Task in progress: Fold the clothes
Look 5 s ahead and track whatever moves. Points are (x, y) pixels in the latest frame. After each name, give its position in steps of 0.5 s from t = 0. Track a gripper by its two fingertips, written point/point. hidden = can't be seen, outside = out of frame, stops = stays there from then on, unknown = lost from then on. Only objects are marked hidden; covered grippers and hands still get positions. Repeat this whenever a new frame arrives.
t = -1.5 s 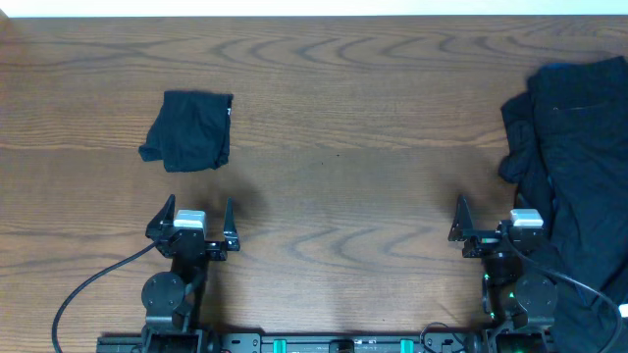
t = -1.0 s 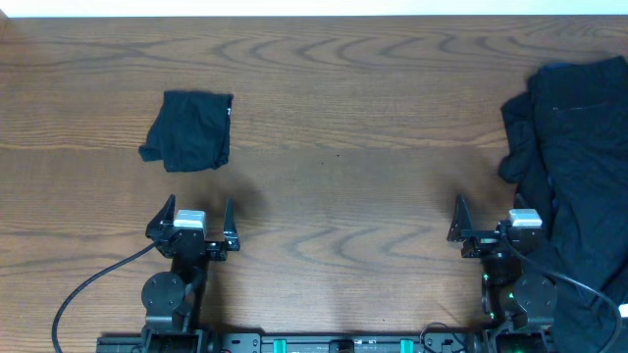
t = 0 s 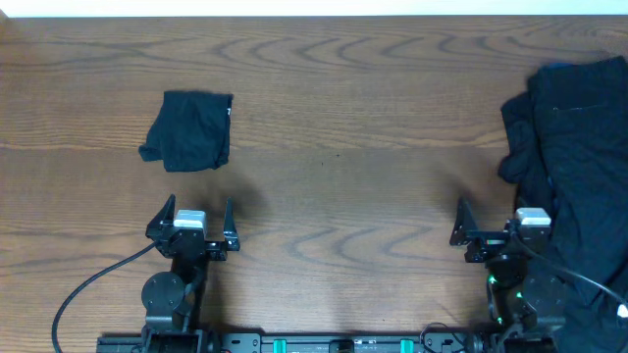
robot's right gripper: (463, 198)/(515, 199) (471, 176)/(527, 178) (477, 165)/(535, 165) (474, 158)/(530, 158) (493, 90)/(554, 96) (521, 68)/(568, 69) (514, 82)/(553, 78) (531, 97)/(564, 95) (528, 101)/(558, 97) (546, 97)/(546, 97) (566, 64)/(566, 64)

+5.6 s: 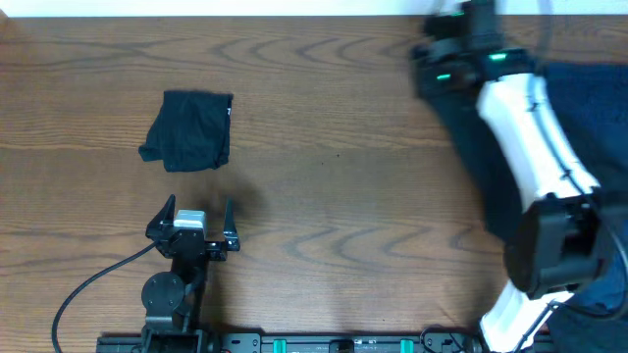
black shorts: (525, 157) (430, 169) (406, 170) (401, 171) (401, 171) (401, 171) (401, 171) (401, 168) (394, 159) (376, 160) (372, 160)
robot's right gripper: (410, 76)/(410, 76) (286, 153)/(286, 153) (267, 168)/(289, 155) (351, 115)/(388, 105) (429, 120)/(475, 117) (458, 144)/(496, 146) (481, 158)/(491, 160) (482, 160)/(482, 160) (469, 139)/(469, 139) (427, 137)/(431, 137) (490, 123)/(490, 123)

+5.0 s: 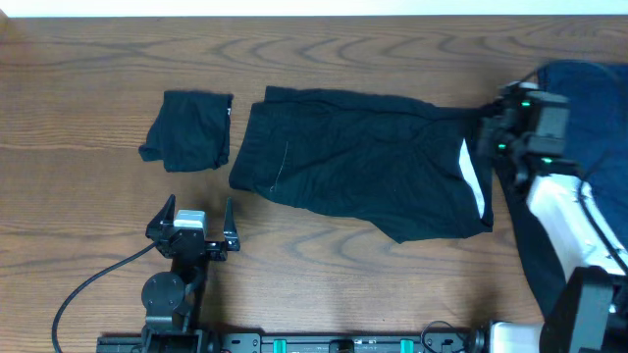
robot's right gripper: (490, 123)/(490, 123) (494, 139)/(494, 139) (497, 139)/(497, 139) (497, 139)/(497, 139) (540, 149)/(540, 149) (531, 140)/(550, 147) (489, 107)/(511, 112) (452, 121)/(474, 125) (444, 127)/(465, 131) (450, 133)/(470, 138) (457, 136)/(467, 139)

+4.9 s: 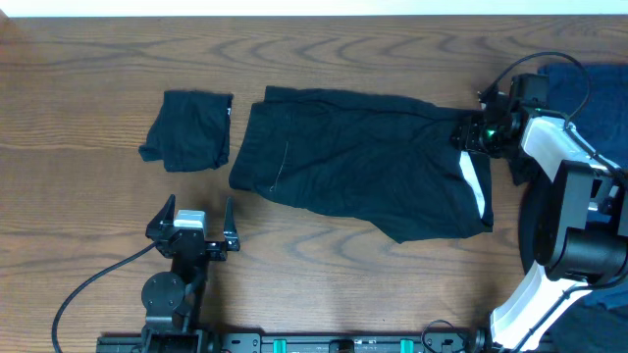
robot's left gripper: (175, 197)/(228, 201) (175, 197)/(228, 201) (175, 197)/(228, 201) (175, 197)/(228, 201) (175, 197)/(228, 201) (187, 201)/(238, 207) (186, 136)/(238, 140) (220, 108)/(256, 110) (242, 113)/(273, 118) (251, 110)/(283, 117) (260, 107)/(276, 109)
robot's right gripper: (454, 138)/(470, 142) (462, 129)/(462, 129) (472, 123)/(472, 123) (479, 111)/(487, 114) (478, 121)/(496, 127) (470, 149)/(491, 157) (470, 146)/(493, 154) stops

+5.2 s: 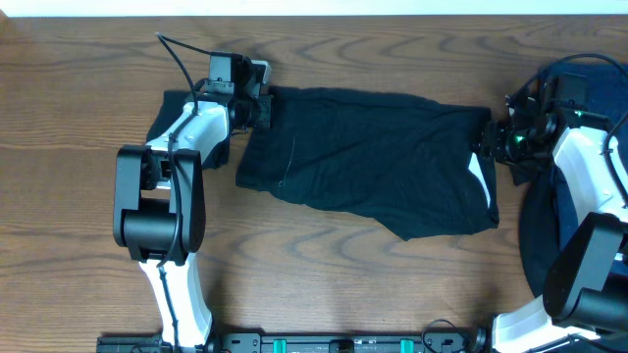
robot's left gripper: (269, 108)/(270, 108) (271, 101)/(272, 101) (271, 99)/(271, 99) (271, 99)/(271, 99) (271, 99)/(271, 99) (270, 99)/(271, 99) (268, 108)/(269, 108) (265, 143)/(266, 143) (262, 178)/(263, 178) (256, 212)/(257, 211) (258, 211)/(259, 211)
robot's right gripper: (473, 145)/(496, 153) (475, 128)/(502, 133) (469, 120)/(492, 122) (467, 112)/(488, 112) (463, 113)/(480, 112) (462, 112)/(462, 112) (467, 119)/(467, 119) (458, 173)/(458, 173) (447, 216)/(447, 216) (453, 230)/(453, 230) (451, 227)/(451, 227)

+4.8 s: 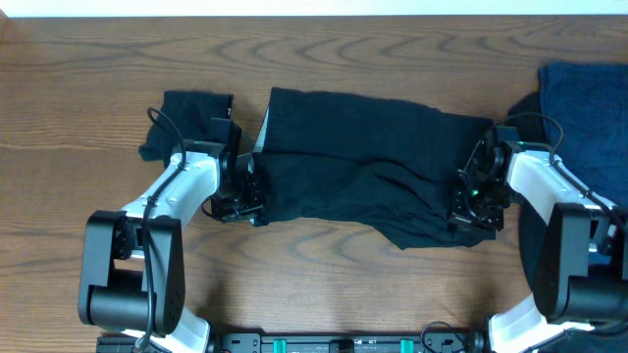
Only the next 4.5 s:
black shorts: (376, 167) (367, 146) (363, 131) (364, 135) (363, 159) (364, 172) (363, 180) (360, 186) stops
robot's left gripper: (257, 214)/(258, 214) (256, 196)/(257, 196) (257, 177)/(258, 176) (246, 180)/(247, 179) (241, 225)/(242, 225) (236, 256)/(237, 256) (234, 264)/(235, 264) (222, 272)/(247, 264) (231, 212)/(254, 206) (241, 211)/(259, 206)
robot's right gripper: (453, 228)/(453, 228) (440, 198)/(440, 198) (440, 167)/(440, 167) (465, 191)/(465, 191) (464, 238)/(464, 238) (474, 252)/(474, 252) (471, 258)/(471, 258) (449, 249)/(475, 257) (459, 182)/(463, 183) (455, 197)/(459, 198)

